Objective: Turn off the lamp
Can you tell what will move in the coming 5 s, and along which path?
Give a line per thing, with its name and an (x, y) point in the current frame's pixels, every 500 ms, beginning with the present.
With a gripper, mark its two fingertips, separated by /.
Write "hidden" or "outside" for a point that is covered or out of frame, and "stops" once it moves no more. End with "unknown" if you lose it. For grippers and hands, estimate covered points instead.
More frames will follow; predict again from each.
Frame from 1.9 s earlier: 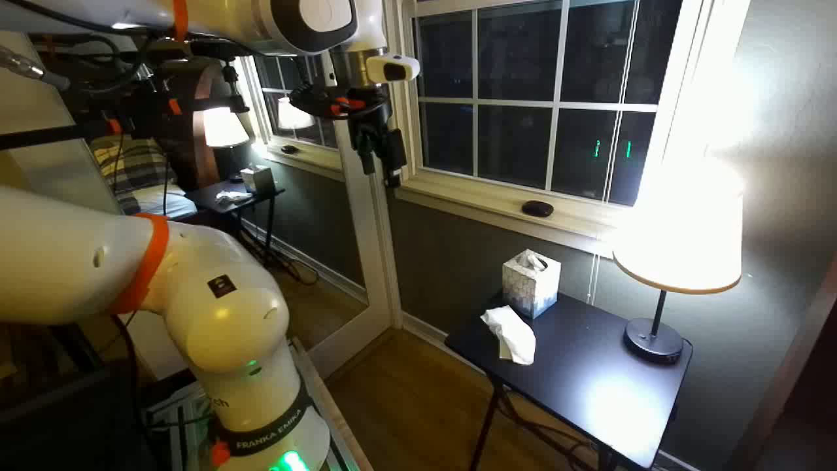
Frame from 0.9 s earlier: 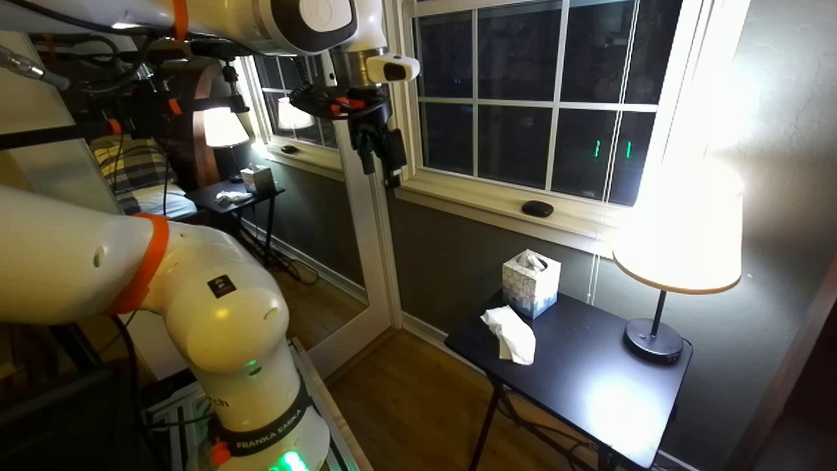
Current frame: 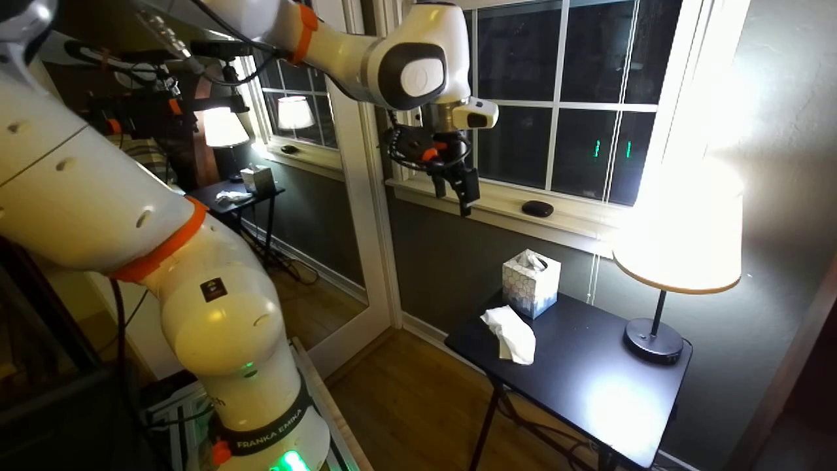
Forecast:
gripper: (466, 215)/(442, 198) (515, 231)/(490, 216) (564, 259)/(540, 240) (590, 295)/(566, 273) (589, 302)/(566, 282) (590, 302)/(566, 282) (597, 315)/(578, 293) (615, 320)/(608, 310) (633, 325)/(633, 325) (646, 329)/(646, 329) (649, 335)/(649, 335)

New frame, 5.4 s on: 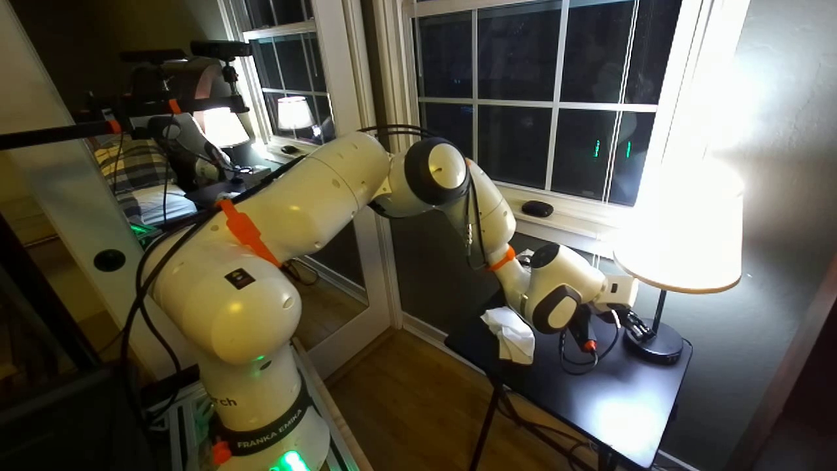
gripper: (649, 334)/(649, 334) (647, 332)/(646, 332) (646, 333)/(646, 333) (646, 334)/(646, 334) (649, 340)/(649, 340) (652, 342)/(652, 342) (646, 340)/(646, 340) (635, 340)/(635, 340) (624, 335)/(623, 335) (621, 328)/(621, 327) (614, 347)/(614, 346)

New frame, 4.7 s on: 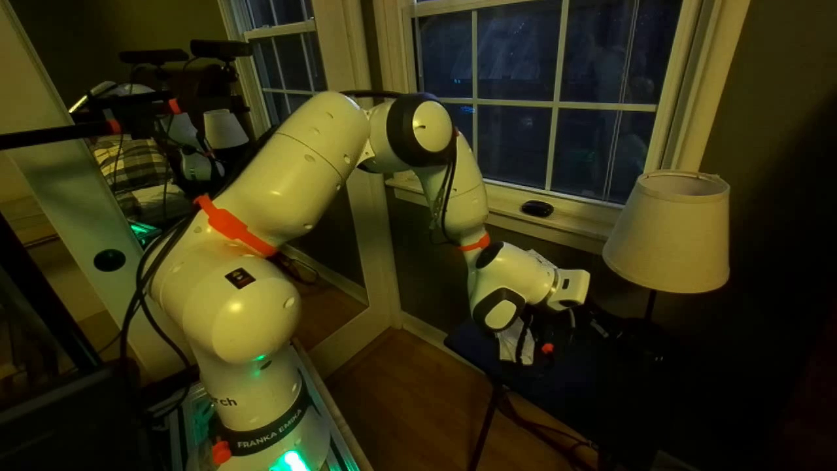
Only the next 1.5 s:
gripper: (625, 335)/(624, 334) (602, 349)/(601, 349) (566, 346)/(565, 346) (555, 319)/(546, 315)

